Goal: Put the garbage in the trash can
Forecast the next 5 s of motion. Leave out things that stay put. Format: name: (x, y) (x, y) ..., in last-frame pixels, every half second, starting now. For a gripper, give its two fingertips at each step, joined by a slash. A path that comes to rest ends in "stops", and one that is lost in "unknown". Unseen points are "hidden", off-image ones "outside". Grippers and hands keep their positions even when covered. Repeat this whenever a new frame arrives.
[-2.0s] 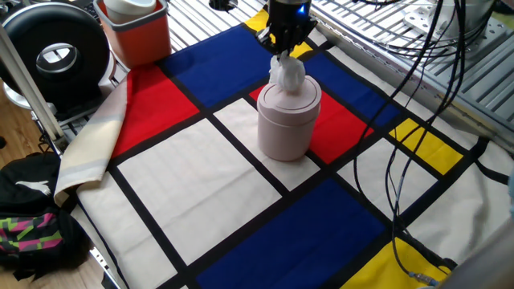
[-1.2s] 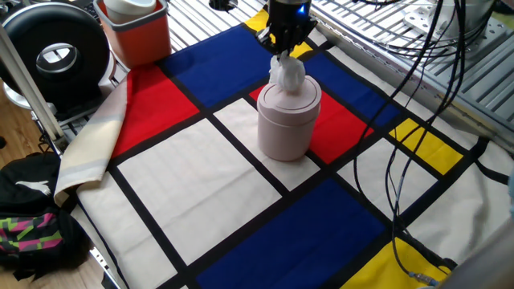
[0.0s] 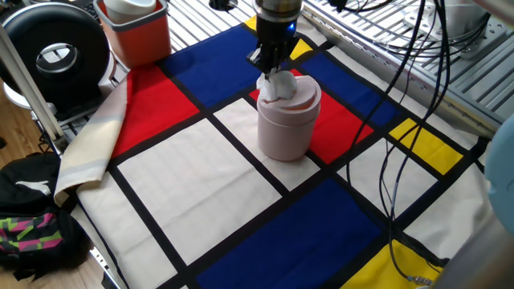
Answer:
crumpled white tissue: (276, 86) (276, 86) (267, 86) (275, 89) (278, 90) (294, 93) (301, 96) (302, 101) (302, 101) (297, 104) (296, 108)
pink swing-lid trash can: (288, 118) (288, 118) (282, 115) (288, 120) (291, 121) (303, 125) (309, 128) stops
gripper: (270, 81)/(270, 81) (265, 87)/(266, 87) (266, 92)/(266, 91) (273, 90)/(273, 90) (282, 91)/(282, 91) (289, 92)/(289, 92) (294, 91)/(294, 91) (296, 95)/(296, 95) (292, 106)/(292, 106) (285, 103)/(285, 103) (286, 107)/(291, 104)

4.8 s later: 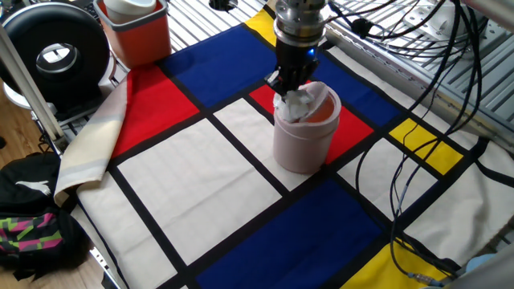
crumpled white tissue: (294, 105) (299, 109) (301, 111) (306, 111) (310, 113) (307, 114) (305, 114) (302, 114) stops
pink swing-lid trash can: (305, 128) (309, 131) (310, 132) (315, 134) (319, 135) (317, 134) (316, 134) (313, 135) stops
gripper: (285, 104)/(288, 102) (293, 115)/(303, 109) (297, 115)/(308, 107) (298, 109)/(311, 98) (300, 107)/(307, 101) (289, 116)/(291, 114) (287, 115)/(297, 108) (296, 112)/(309, 101) (303, 103)/(317, 91) (308, 90)/(320, 80) (314, 80)/(314, 80)

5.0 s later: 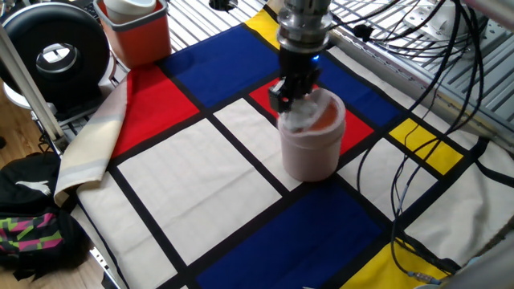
crumpled white tissue: (300, 115) (313, 106) stops
gripper: (314, 81)/(314, 81) (311, 75)/(314, 72) (321, 65)/(324, 63) (310, 61)/(310, 61) (287, 67)/(287, 67) (270, 76)/(271, 76) (256, 89)/(256, 88) (246, 95)/(247, 95) (239, 99)/(239, 98) stops

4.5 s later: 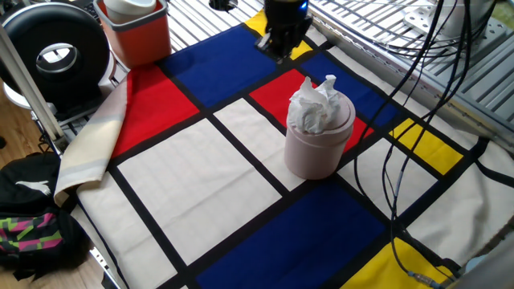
gripper: (241, 97)/(242, 97) (238, 99)/(238, 98) (239, 98)/(240, 98) (239, 96)/(239, 96) (239, 95)/(239, 94) (240, 94)/(240, 93) (243, 93)/(243, 92) (252, 87)/(253, 87) (274, 83)/(274, 83) (293, 89)/(294, 88) (300, 96)/(300, 95)

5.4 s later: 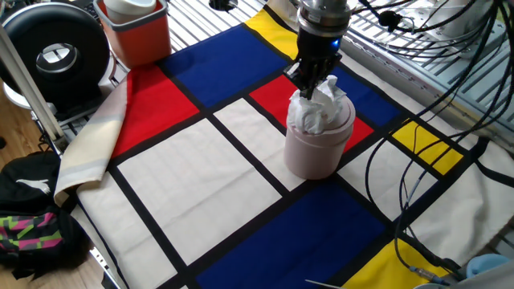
pink swing-lid trash can: (318, 134) (318, 134) (318, 134) (318, 134) (318, 134) (318, 134) (318, 134) (318, 134) (316, 133) (316, 133) (306, 133)
gripper: (301, 99)/(302, 98) (293, 99)/(293, 99) (291, 101)/(291, 101) (295, 99)/(295, 99) (302, 97)/(302, 97) (304, 96)/(304, 96) (304, 100)/(305, 100) (299, 109)/(299, 109) (298, 115)/(298, 115) (291, 117)/(291, 117) (274, 114)/(274, 114)

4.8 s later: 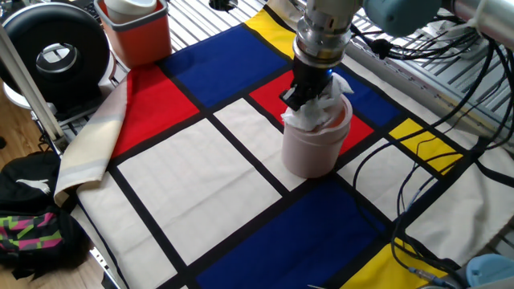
crumpled white tissue: (314, 103) (294, 103) (292, 100) (292, 101) (292, 103) (292, 101) (299, 98) stops
pink swing-lid trash can: (315, 132) (292, 133) stops
gripper: (284, 115)/(284, 115) (273, 114)/(273, 113) (272, 114)/(277, 111) (272, 112)/(274, 111) (275, 108)/(280, 105) (278, 106)/(285, 101) (279, 103)/(285, 98) (279, 101)/(285, 97) (281, 99)/(288, 94) (286, 96)/(293, 91) (288, 100)/(295, 95)

